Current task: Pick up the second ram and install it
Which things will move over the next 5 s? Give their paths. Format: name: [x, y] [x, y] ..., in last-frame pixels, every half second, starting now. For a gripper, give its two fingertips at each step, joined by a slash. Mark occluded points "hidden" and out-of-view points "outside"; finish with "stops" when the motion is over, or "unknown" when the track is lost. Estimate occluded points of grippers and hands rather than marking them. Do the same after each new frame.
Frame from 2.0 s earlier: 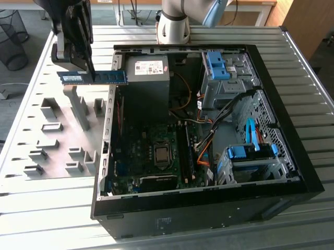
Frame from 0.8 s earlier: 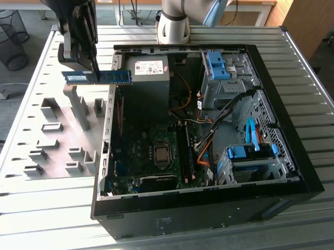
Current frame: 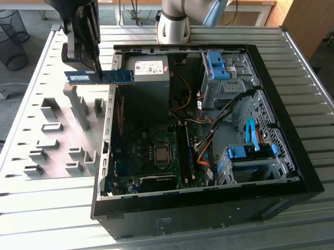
blue RAM stick: [100, 78] [101, 77] [103, 77] [104, 77] [106, 77] [108, 77] [109, 77] [111, 77] [113, 77] [114, 77] [116, 77]
black robot gripper: [95, 81]/[98, 77] [97, 81]/[100, 77] [99, 81]/[101, 77] [100, 81]/[103, 77] [102, 81]/[104, 77] [104, 81]/[106, 77] [105, 81]/[107, 77] [107, 81]/[109, 77] [108, 81]/[110, 76] [110, 81]/[112, 76] [111, 81]/[114, 76]

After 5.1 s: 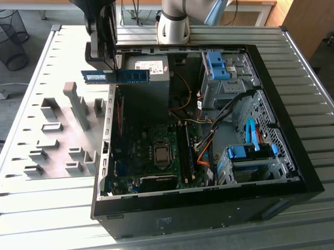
blue RAM stick: [116, 77] [117, 77] [119, 77] [120, 77] [122, 77] [123, 77] [124, 77] [125, 77] [127, 77] stops
black robot gripper: [112, 81]/[114, 76] [113, 81]/[115, 76] [114, 81]/[116, 76] [116, 81]/[118, 76] [118, 81]/[119, 76] [119, 81]/[120, 76] [120, 80]/[122, 76] [122, 80]/[123, 76] [123, 80]/[124, 76] stops

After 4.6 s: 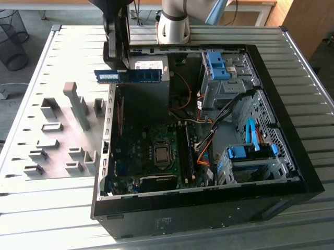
blue RAM stick: [128, 77] [129, 77] [130, 77] [130, 77] [132, 76] [133, 76] [134, 76] [136, 76] [137, 76] [139, 76] [140, 76]
black robot gripper: [124, 80]/[126, 76] [125, 80]/[127, 76] [126, 80]/[127, 76] [127, 80]/[128, 76] [128, 80]/[130, 76] [129, 80]/[131, 75] [131, 80]/[132, 75] [132, 80]/[134, 75] [134, 80]/[135, 75] [135, 80]/[136, 75] [137, 80]/[138, 75]

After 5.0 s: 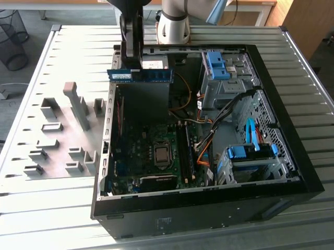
blue RAM stick: [140, 76] [142, 76] [144, 76] [145, 76] [146, 76] [147, 76] [149, 76] [150, 76] [153, 76] [156, 76] [158, 76]
black robot gripper: [137, 80]/[138, 75] [138, 80]/[139, 75] [140, 80]/[141, 75] [141, 80]/[142, 75] [142, 80]/[144, 75] [144, 80]/[145, 75] [145, 80]/[146, 75] [147, 80]/[148, 75] [150, 79]/[151, 75] [153, 79]/[153, 74] [154, 79]/[155, 74]

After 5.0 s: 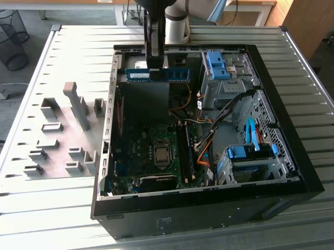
blue RAM stick: [158, 76] [159, 76] [161, 76] [162, 75] [163, 75] [165, 75] [167, 75] [169, 75] [170, 75] [172, 75] [174, 75]
black robot gripper: [154, 79]/[155, 74] [156, 79]/[156, 74] [158, 79]/[158, 74] [159, 79]/[160, 74] [160, 79]/[161, 74] [162, 79]/[162, 74] [164, 79]/[164, 74] [166, 79]/[166, 74] [168, 79]/[168, 74] [169, 79]/[169, 74] [171, 79]/[171, 74]

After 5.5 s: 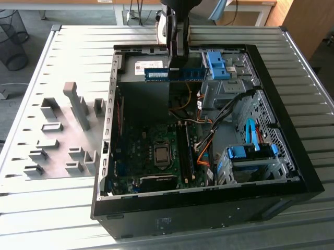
blue RAM stick: [176, 75] [178, 75] [181, 75] [183, 75] [186, 74] [187, 74] [187, 74] [187, 74] [187, 75] [187, 77] [186, 79]
black robot gripper: [173, 79]/[173, 74] [176, 79]/[176, 74] [178, 78]/[178, 74] [181, 78]/[180, 74] [183, 78]/[182, 74] [184, 78]/[183, 74] [184, 78]/[184, 74] [184, 78]/[184, 74] [184, 79]/[184, 74] [183, 80]/[184, 76] [182, 82]/[184, 77]

